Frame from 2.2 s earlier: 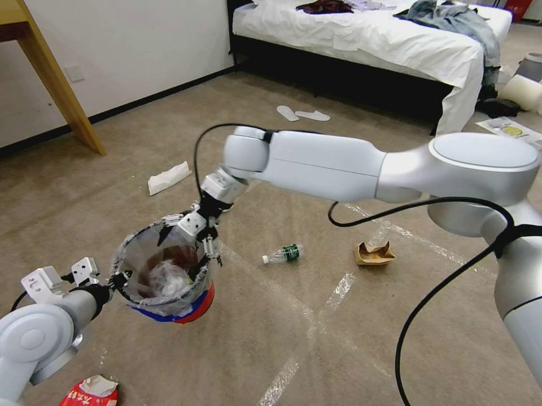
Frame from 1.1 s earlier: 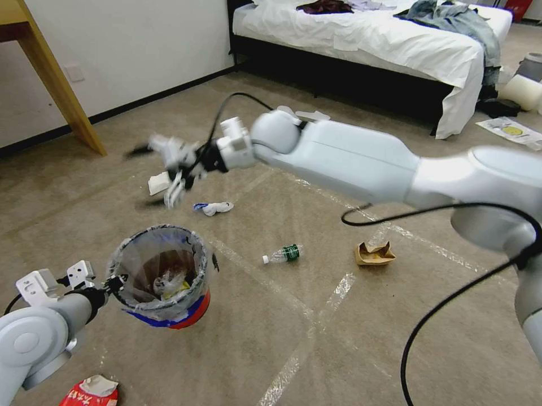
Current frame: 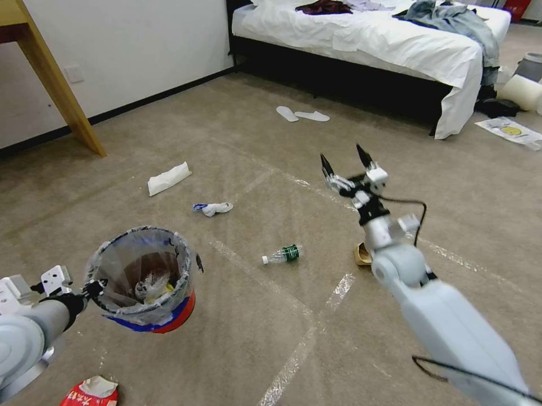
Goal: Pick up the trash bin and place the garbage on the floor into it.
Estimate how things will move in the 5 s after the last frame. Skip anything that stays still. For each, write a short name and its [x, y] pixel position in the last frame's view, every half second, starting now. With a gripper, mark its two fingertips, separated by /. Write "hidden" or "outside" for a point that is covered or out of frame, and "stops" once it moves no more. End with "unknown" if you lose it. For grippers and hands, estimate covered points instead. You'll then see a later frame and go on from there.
clear plastic bottle with green label: [285, 255] [285, 255] [285, 255] [285, 255] [285, 259] [285, 265] [285, 272] [286, 281] [287, 290] [288, 299] [289, 309]
brown paper bag: [374, 255] [374, 255] [374, 255] [374, 255] [376, 259] [379, 265] [381, 272] [385, 281] [388, 290] [391, 299] [395, 309]
robot's left gripper: [106, 282]/[106, 282] [99, 285]/[99, 285] [100, 288]/[100, 288] [96, 290]/[96, 289] [97, 292]/[98, 292] [97, 291]/[98, 291] [99, 290]/[99, 290] [101, 291]/[101, 290] [101, 291]/[101, 290] [102, 290]/[103, 290] [105, 291]/[106, 291]
robot's right gripper: [361, 151]/[326, 160] [385, 189]/[347, 193] [385, 212]/[346, 219] [380, 217]/[341, 225] [376, 219]/[337, 229] [372, 218]/[333, 229] [369, 220]/[331, 231] [367, 220]/[329, 232] [366, 221]/[328, 232] [365, 221]/[328, 233] [373, 218]/[337, 233]

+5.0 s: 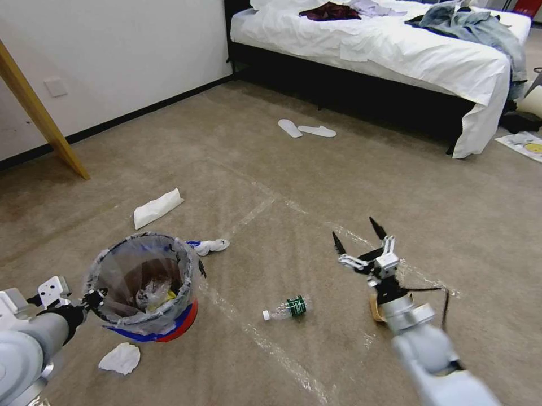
robot's right gripper: [373, 218]/[337, 233] [345, 235]/[338, 272] [290, 265]/[309, 295] [268, 283]/[294, 305] [280, 300]/[305, 321] [288, 303]/[310, 324] [288, 302]/[310, 324] [284, 298]/[304, 321] [283, 294]/[302, 317] [289, 299]/[308, 322] [289, 305]/[308, 326]

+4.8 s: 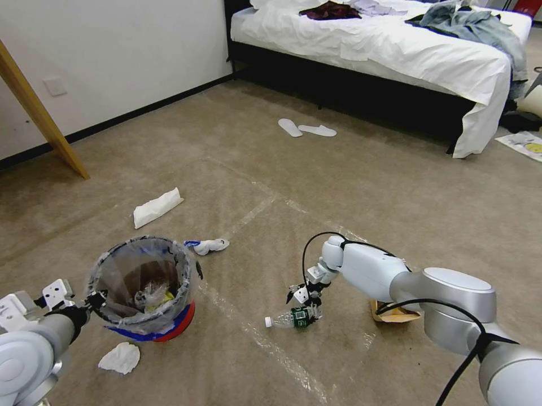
clear plastic bottle with green label: [292, 318] [292, 319] [288, 319] [262, 269] [222, 188] [182, 108] [134, 189] [126, 227] [129, 244] [131, 261] [147, 310]
robot's right gripper: [288, 302]/[307, 324] [289, 307]/[307, 326] [291, 312]/[299, 321] [272, 255]/[274, 261] [297, 97]/[292, 102] [182, 98]/[178, 107] [129, 199]/[126, 210] [136, 235]/[134, 245] [136, 249]/[134, 259] [137, 255]/[133, 277] [143, 241]/[135, 286]

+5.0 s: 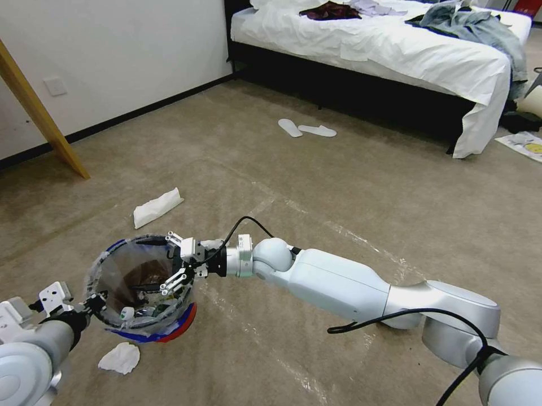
red and blue trash bin with liner: [141, 289] [143, 290] [145, 290] [148, 289] [151, 288] [152, 291] [152, 292] [149, 291] stops
robot's left gripper: [106, 293]/[106, 293] [107, 293]/[107, 293] [109, 295]/[110, 295] [114, 292]/[114, 292] [117, 291]/[117, 290] [118, 295]/[118, 294] [117, 295]/[117, 295] [115, 294]/[115, 294] stops
robot's right gripper: [142, 242]/[135, 286] [141, 233]/[132, 278] [210, 144]/[194, 181] [316, 181]/[310, 214] [369, 238]/[375, 270] [394, 282]/[412, 313] [402, 297]/[424, 326] [397, 306]/[419, 335] [386, 297]/[405, 325] [385, 301]/[404, 328] [385, 308]/[404, 336]

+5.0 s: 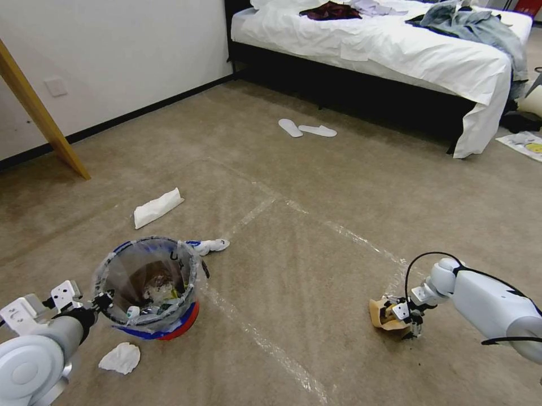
red and blue trash bin with liner: [147, 288] [147, 288] [146, 286] [145, 285] [144, 283] [143, 283] [140, 283] [139, 282] stops
clear plastic bottle with green label: [152, 310] [152, 309] [151, 307] [150, 306] [150, 305] [148, 305] [145, 305] [145, 305] [145, 303] stops
brown paper bag: [390, 315] [386, 321] [350, 243] [314, 166] [257, 105] [116, 109] [87, 181] [108, 221] [120, 236] [126, 246] [125, 246]
robot's left gripper: [112, 292]/[113, 292] [111, 291]/[112, 291] [111, 289]/[112, 289] [111, 289]/[112, 288] [110, 287]/[111, 287] [107, 288]/[107, 288] [104, 288]/[104, 288] [105, 287]/[106, 286] stops
robot's right gripper: [385, 310]/[404, 337] [381, 319]/[391, 334] [363, 301]/[364, 302] [308, 187]/[308, 188] [248, 87]/[248, 88] [97, 110]/[97, 111] [80, 201]/[80, 202] [106, 227]/[106, 228] [116, 242]/[116, 243] [121, 250]/[120, 259] [122, 239]/[118, 274]

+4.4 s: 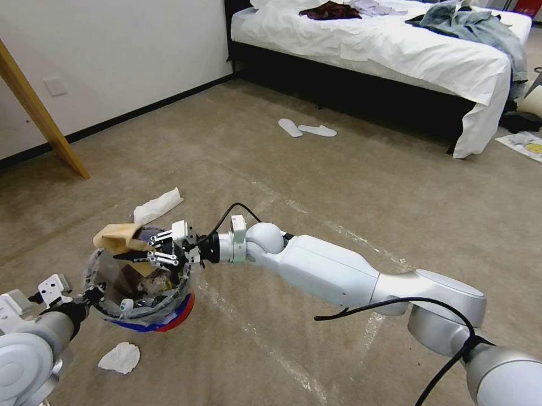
red and blue trash bin with liner: [139, 280] [139, 279] [138, 277] [138, 277] [139, 277] [141, 277] [143, 278] [143, 280] [140, 284] [133, 290] [124, 295]
clear plastic bottle with green label: [145, 302] [145, 301] [145, 299] [145, 299] [146, 299] [148, 299] [150, 301] [149, 303] [145, 308] [138, 314] [130, 319]
brown paper bag: [126, 246] [125, 246] [124, 245] [128, 245] [138, 244] [145, 247] [152, 265] [159, 290] [157, 294] [150, 298] [141, 303]
robot's left gripper: [104, 285]/[104, 285] [104, 283]/[104, 283] [103, 282]/[103, 282] [102, 281]/[102, 281] [103, 281]/[103, 281] [106, 282]/[106, 282] [109, 283]/[109, 283] [109, 285]/[109, 285] [107, 289]/[108, 288] [96, 297]/[97, 297] [85, 302]/[86, 302]
robot's right gripper: [122, 251]/[121, 255] [122, 240]/[119, 271] [124, 236]/[119, 282] [132, 251]/[132, 297] [145, 248]/[153, 291] [149, 238]/[162, 279] [149, 255]/[170, 293] [143, 258]/[170, 292] [121, 222]/[142, 265] [218, 106]/[190, 127] [306, 151]/[275, 159]

